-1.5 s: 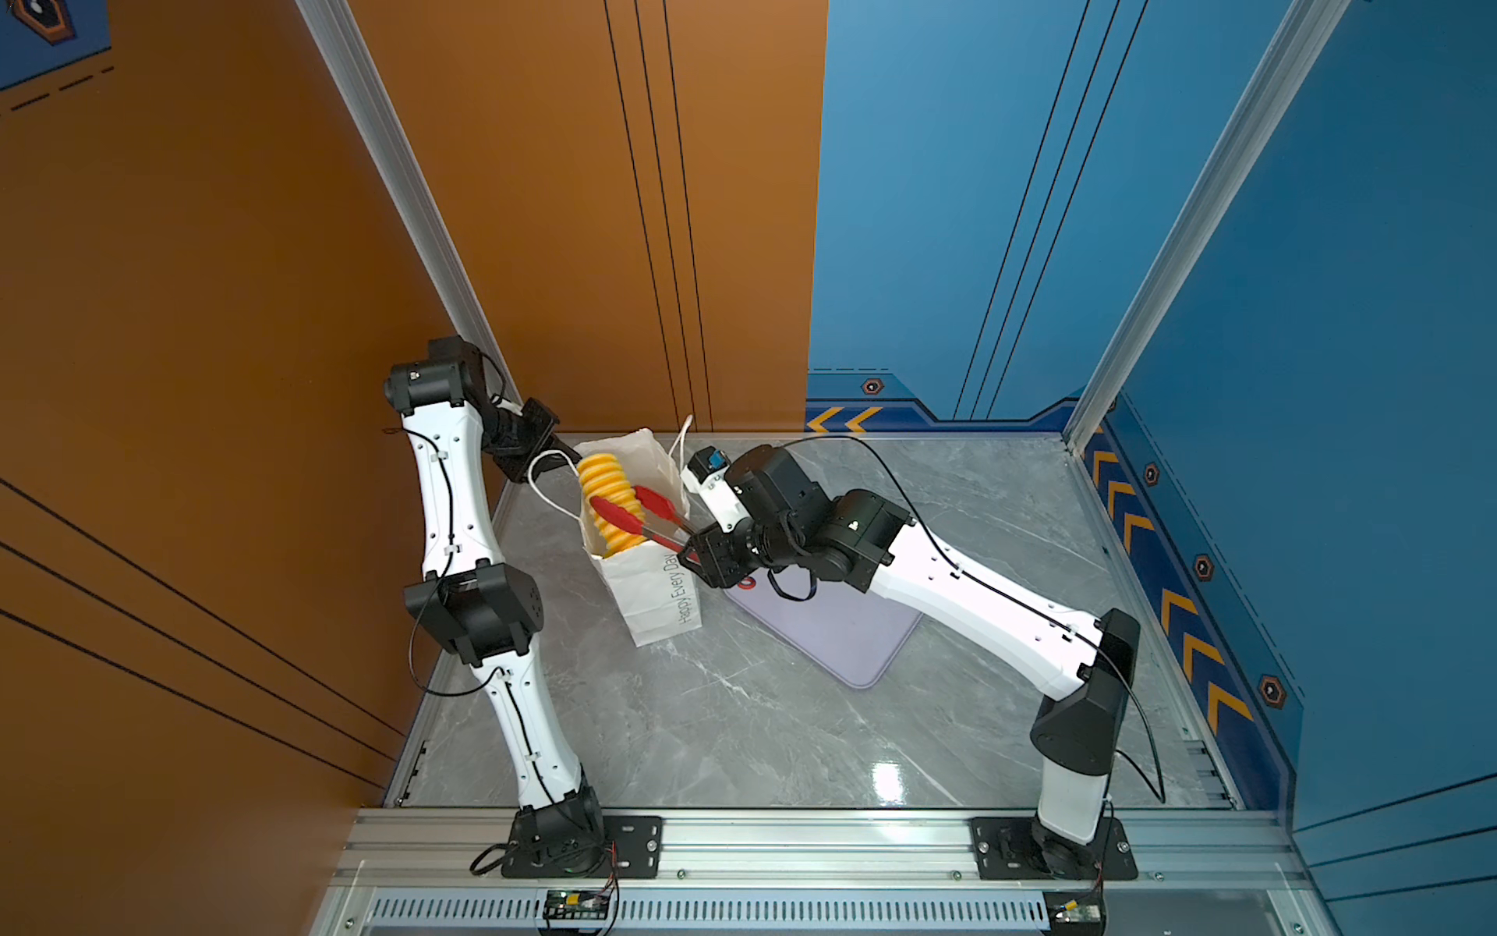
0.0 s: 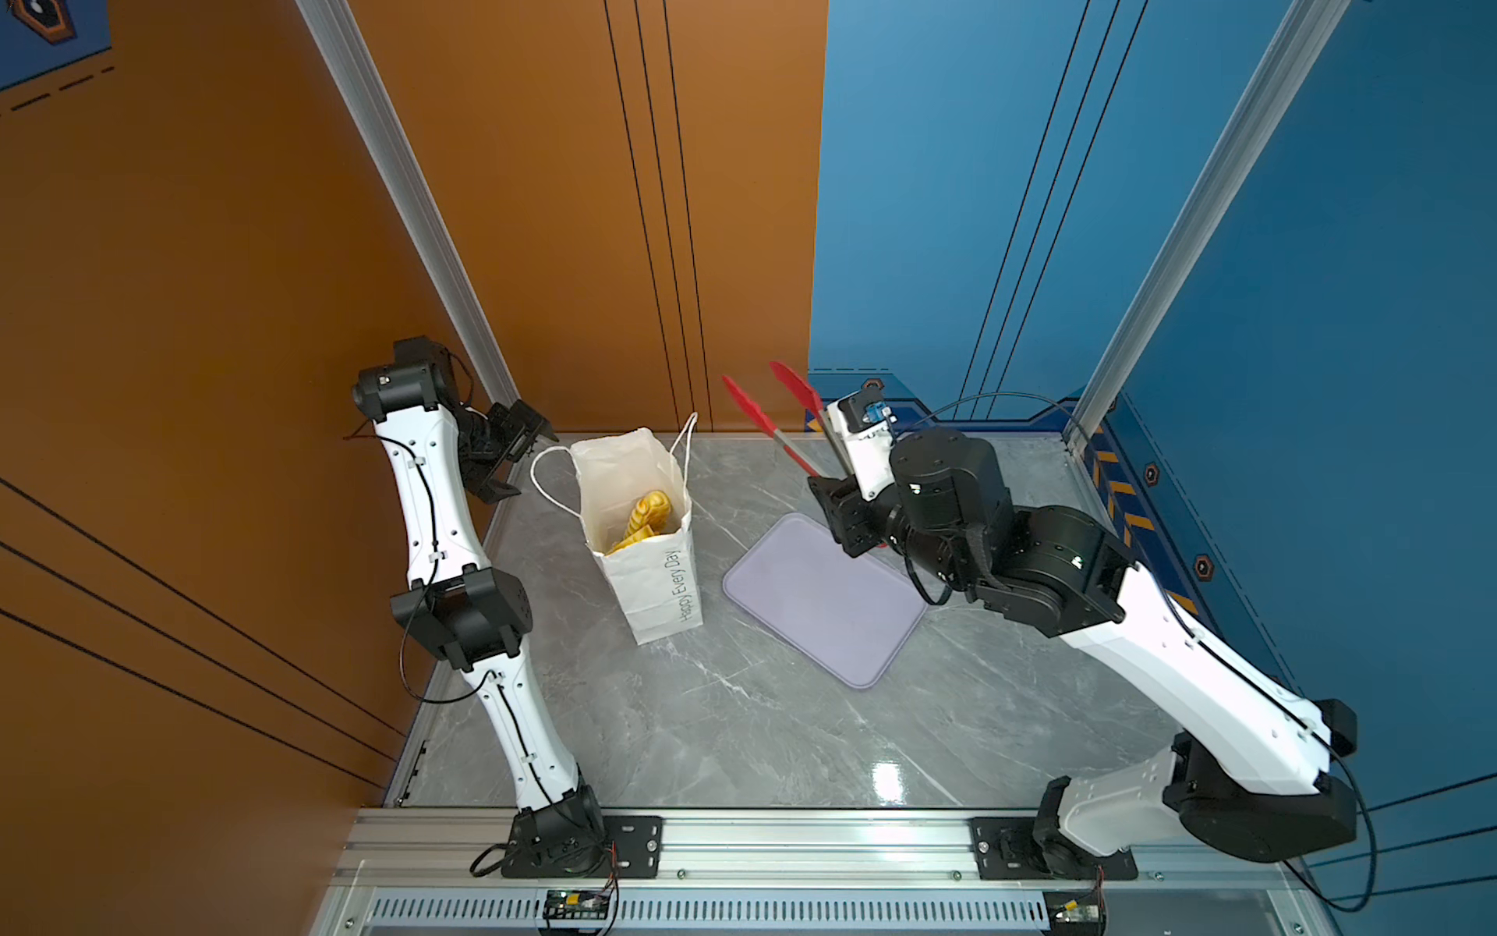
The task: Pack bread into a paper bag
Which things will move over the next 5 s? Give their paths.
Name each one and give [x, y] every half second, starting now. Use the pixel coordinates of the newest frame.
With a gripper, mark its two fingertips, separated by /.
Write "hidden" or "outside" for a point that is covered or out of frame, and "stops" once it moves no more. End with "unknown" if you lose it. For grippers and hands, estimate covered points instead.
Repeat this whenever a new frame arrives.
ridged golden bread: [648, 517] [648, 517] [650, 515] [648, 517] [648, 517] [648, 517] [649, 516] [655, 512] [676, 501] stops
white paper bag: [643, 536] [643, 536] [648, 534] [653, 536] [653, 536] [653, 536] [654, 535] [661, 531] [683, 522] stops
red-tipped metal tongs: [800, 435] [983, 472] [1029, 538] [1018, 564] [999, 576] stops
robot's left gripper: [521, 489]/[556, 440] [508, 555]/[555, 510] [546, 594]/[598, 560] [524, 581]/[582, 552] [518, 585]/[576, 553] [506, 593]/[563, 559] [504, 621]/[558, 585] [523, 599]/[576, 571] [566, 564]/[621, 554] [570, 571]/[627, 562] [577, 572]/[634, 564]
robot's right gripper: [811, 482]/[848, 462] [983, 492]/[1029, 495] [1010, 553]/[1048, 569] [996, 579]/[1029, 594] [975, 597]/[1010, 612] [965, 562]/[1018, 586] [990, 536]/[1047, 557] [998, 539]/[1056, 560] [1008, 532]/[1067, 553] [1011, 568]/[1071, 590] [1001, 565]/[1062, 582]

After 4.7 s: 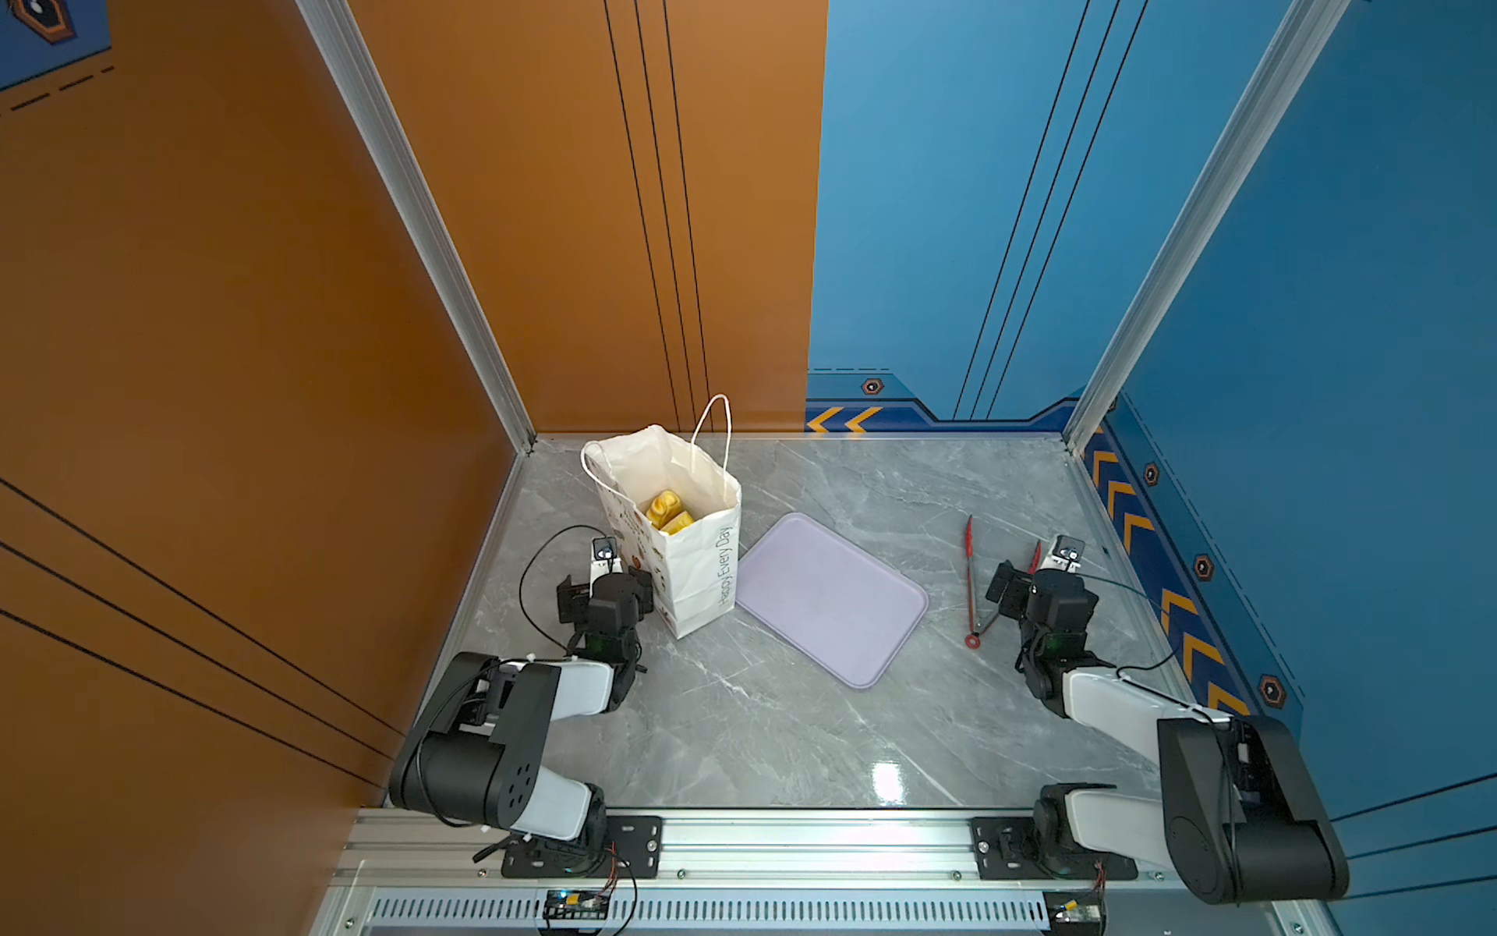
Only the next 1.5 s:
robot's right gripper: [1007, 565]/[1067, 585] [994, 562]/[1055, 577] [972, 561]/[1032, 566] [978, 561]/[1036, 568]

